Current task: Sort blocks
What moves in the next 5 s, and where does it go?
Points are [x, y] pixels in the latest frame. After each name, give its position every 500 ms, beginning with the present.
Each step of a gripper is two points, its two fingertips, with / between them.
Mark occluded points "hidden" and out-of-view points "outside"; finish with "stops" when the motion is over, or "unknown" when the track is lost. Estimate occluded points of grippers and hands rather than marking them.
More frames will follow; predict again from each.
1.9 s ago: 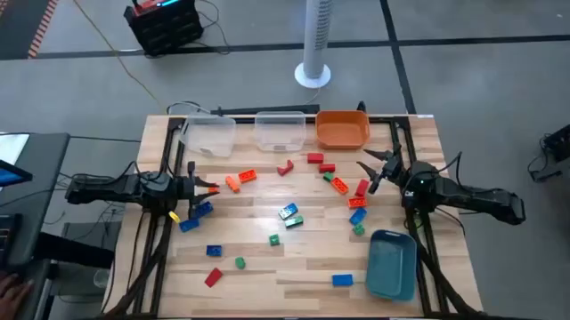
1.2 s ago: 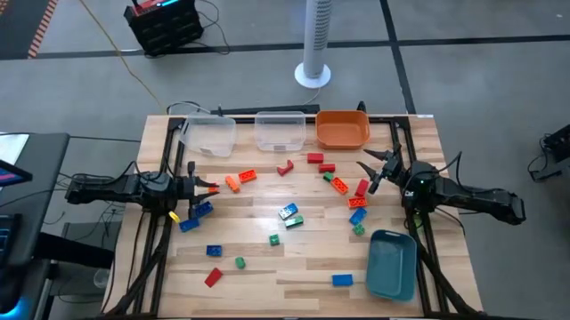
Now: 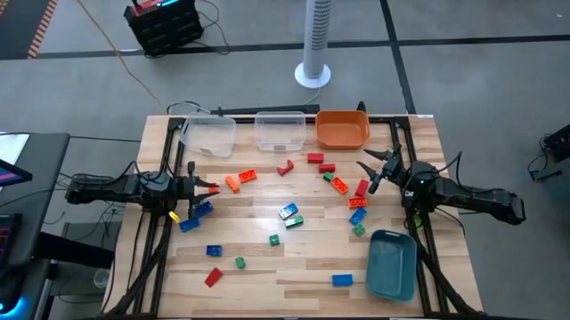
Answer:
robot's left gripper: [219, 187]/[219, 192] [220, 181]/[220, 186] [219, 182]/[219, 186] [218, 174]/[219, 179] [219, 176]/[219, 180] [223, 169]/[224, 173] [242, 166]/[244, 170] [246, 175]/[249, 184] [246, 169]/[250, 181] stops
robot's right gripper: [357, 162]/[364, 151] [357, 162]/[364, 151] [357, 162]/[364, 151] [358, 158]/[364, 151] [358, 159]/[363, 152] [351, 169]/[355, 160] [341, 176]/[345, 166] [335, 181]/[339, 170] [334, 186]/[338, 175] stops

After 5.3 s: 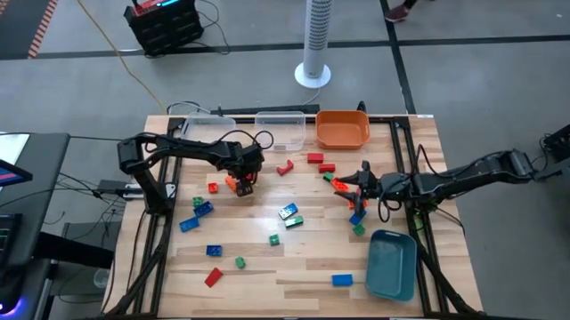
orange brick: [248, 176] hidden hidden hidden [204, 137] [202, 136] [203, 136] [203, 136] hidden hidden hidden
robot's left gripper: [245, 171]/[247, 183] [246, 171]/[248, 177] [237, 148]/[239, 154] [213, 131]/[217, 136] [200, 134]/[206, 141] [206, 132]/[212, 145] [229, 169]/[226, 183] [234, 178]/[227, 190] [230, 181]/[225, 189] [228, 178]/[227, 183] [203, 142]/[205, 146]

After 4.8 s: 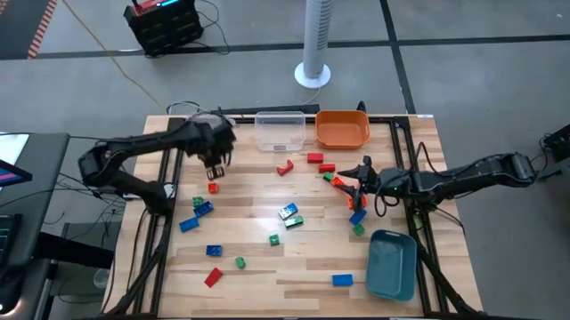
robot's left gripper: [212, 154]/[213, 158] [198, 134]/[200, 138] [199, 133]/[202, 139] [200, 124]/[204, 135] [229, 146]/[228, 157] [272, 165]/[274, 177] [287, 162]/[290, 173] [283, 161]/[285, 171] [283, 162]/[286, 173] [282, 170]/[283, 173] [269, 162]/[270, 164]
robot's right gripper: [334, 184]/[338, 173] [322, 187]/[325, 175] [321, 186]/[324, 174] [321, 187]/[324, 174] [323, 188]/[326, 176] [321, 187]/[324, 175] [325, 186]/[329, 173] stops

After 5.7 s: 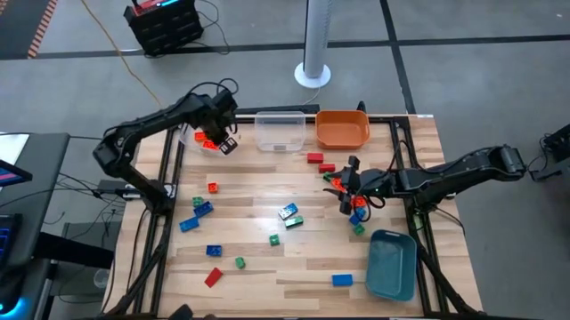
red arch block: hidden [273, 129] [281, 140] hidden hidden hidden [282, 140] stops
robot's left gripper: [222, 139]/[223, 141] [269, 132]/[270, 133] [271, 123]/[275, 131] [256, 160]/[256, 172] [222, 181]/[222, 193] [208, 182]/[211, 196] [207, 177]/[210, 191] [209, 183]/[211, 194] [217, 185]/[220, 191] [240, 163]/[244, 170] [258, 151]/[261, 157]

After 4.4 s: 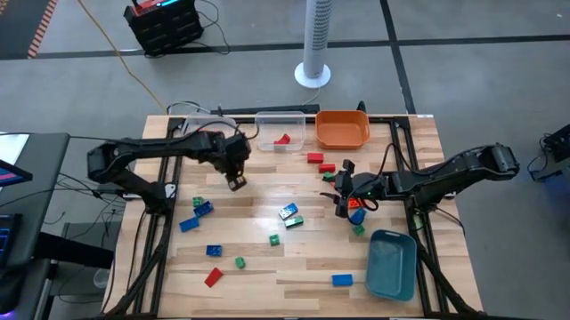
small orange brick: hidden hidden hidden hidden [220, 122] [221, 125] [222, 131] [224, 136] stops
robot's left gripper: [235, 167]/[239, 173] [256, 153]/[260, 159] [241, 144]/[246, 150] [210, 134]/[212, 141] [226, 136]/[228, 144] [205, 132]/[211, 138] [208, 131]/[216, 142] [207, 181]/[215, 193] [204, 193]/[211, 206] [200, 200]/[207, 211] [201, 204]/[206, 212]

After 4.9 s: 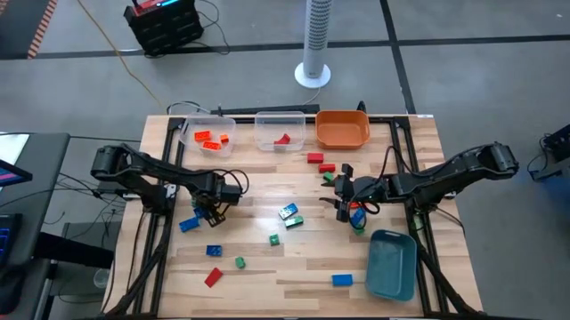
blue brick: [203, 210] [236, 190] [270, 170] [280, 155] [291, 141] [292, 138] [291, 139] [300, 137] [322, 129] hidden hidden
robot's left gripper: [201, 202]/[207, 213] [213, 199]/[216, 206] [272, 168]/[274, 175] [295, 136]/[298, 144] [296, 134]/[300, 141] [296, 133]/[300, 141] [295, 132]/[300, 141] [290, 126]/[299, 144] [282, 135]/[290, 152] [261, 163]/[266, 179] [239, 174]/[245, 190]
robot's right gripper: [319, 198]/[321, 185] [319, 197]/[321, 185] [316, 189]/[320, 176] [316, 151]/[325, 140] [294, 145]/[303, 134] [287, 146]/[296, 134] [289, 143]/[294, 136] [296, 141]/[300, 135] [329, 138]/[333, 133] [340, 131]/[346, 125] [331, 134]/[339, 124]

